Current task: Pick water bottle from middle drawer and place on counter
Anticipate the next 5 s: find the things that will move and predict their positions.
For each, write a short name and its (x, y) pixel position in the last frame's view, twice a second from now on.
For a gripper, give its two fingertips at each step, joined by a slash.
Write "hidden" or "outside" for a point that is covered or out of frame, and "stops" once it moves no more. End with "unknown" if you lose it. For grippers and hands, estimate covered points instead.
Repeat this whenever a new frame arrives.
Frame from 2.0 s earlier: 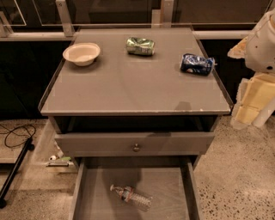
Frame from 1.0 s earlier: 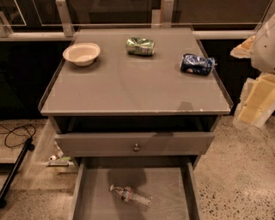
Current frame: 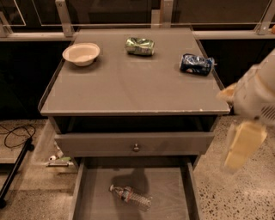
robot gripper with yellow fingers: (217, 96)/(228, 170) (210, 129)/(223, 204) (210, 133)/(223, 208) (205, 140)/(214, 211) (200, 148)/(205, 213) (197, 126)/(199, 177) (196, 118)/(197, 164) (197, 120)/(201, 167) (197, 121)/(202, 168) (205, 130)/(210, 185) (222, 143)/(224, 207)

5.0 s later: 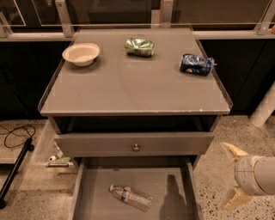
robot gripper with yellow fingers: (222, 143)/(224, 207) (216, 153)/(218, 216) (202, 166)/(203, 218) (185, 168)/(185, 218) (168, 171)/(168, 218) (159, 172)/(156, 218) (150, 174)/(144, 218) (146, 176)/(139, 218) (144, 180)/(135, 218) (143, 183)/(133, 218) (139, 188)/(132, 214)

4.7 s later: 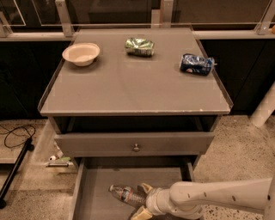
clear plastic water bottle: (131, 198) (130, 199) (129, 200) (129, 202) (130, 203) (137, 195) (144, 187) (156, 174) (170, 155) (178, 143) (176, 131)
robot gripper with yellow fingers: (141, 184)/(131, 218) (138, 190)/(132, 212) (137, 193)/(132, 210) (137, 194)/(133, 211) (137, 195)/(133, 212) (145, 187)/(141, 206) (153, 179)/(150, 200) (165, 166)/(162, 189) (180, 147)/(176, 169) (187, 135)/(184, 158) (185, 122)/(182, 145)

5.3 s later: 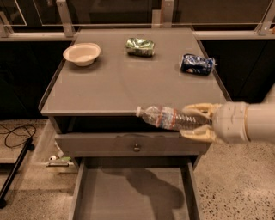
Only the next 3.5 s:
clear plastic water bottle: (174, 119) (158, 90) (142, 69) (136, 68) (139, 70) stops
robot gripper with yellow fingers: (183, 109)/(180, 132) (167, 79)/(167, 102) (152, 58)/(153, 79) (146, 60)/(145, 78) (149, 64)/(144, 79) stops

